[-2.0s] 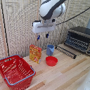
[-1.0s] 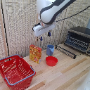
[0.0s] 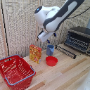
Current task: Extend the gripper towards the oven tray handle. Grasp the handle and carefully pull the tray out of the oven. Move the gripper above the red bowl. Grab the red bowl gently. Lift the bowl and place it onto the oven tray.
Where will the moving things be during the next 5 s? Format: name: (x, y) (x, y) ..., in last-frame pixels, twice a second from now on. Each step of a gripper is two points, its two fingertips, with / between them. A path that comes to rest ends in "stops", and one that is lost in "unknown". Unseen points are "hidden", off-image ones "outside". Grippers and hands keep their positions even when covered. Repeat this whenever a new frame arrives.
metal oven tray: (82, 40) (82, 40) (82, 40) (82, 40) (82, 40) (82, 40) (82, 40) (82, 40) (82, 40) (82, 40) (80, 41)
gripper: (56, 36)/(50, 42) (60, 37)/(55, 43) (62, 38)/(58, 44) (67, 38)/(63, 44) (71, 38)/(67, 44) (76, 38)/(73, 43) (81, 38)/(77, 44) (82, 40)/(79, 45) (82, 42)/(80, 43) (81, 42)/(81, 42) (77, 43)/(77, 44)

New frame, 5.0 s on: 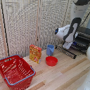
metal oven tray: (80, 41) (76, 43) stops
gripper: (77, 43)/(77, 44) (71, 46)/(71, 46) (70, 45)/(69, 47) (69, 38)/(66, 43) (68, 34)/(65, 40) (68, 33)/(64, 39) (68, 35)/(62, 40) (65, 37)/(58, 41) (61, 40)/(53, 42) (60, 48)/(52, 50) (60, 56)/(52, 57)

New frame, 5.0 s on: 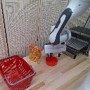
red bowl: (52, 61) (52, 61) (52, 61) (50, 61) (49, 59) (49, 51) (49, 43) (52, 38) (58, 35) (64, 34) (69, 36)
gripper: (60, 56)/(52, 57) (59, 61)/(52, 61) (59, 61)/(53, 61) (56, 61)/(55, 61) (56, 58)/(56, 58) (55, 50)/(55, 50) (55, 43)/(55, 43) (58, 37)/(58, 37) (65, 35)/(65, 35) (71, 35)/(71, 35) (76, 36)/(76, 36)

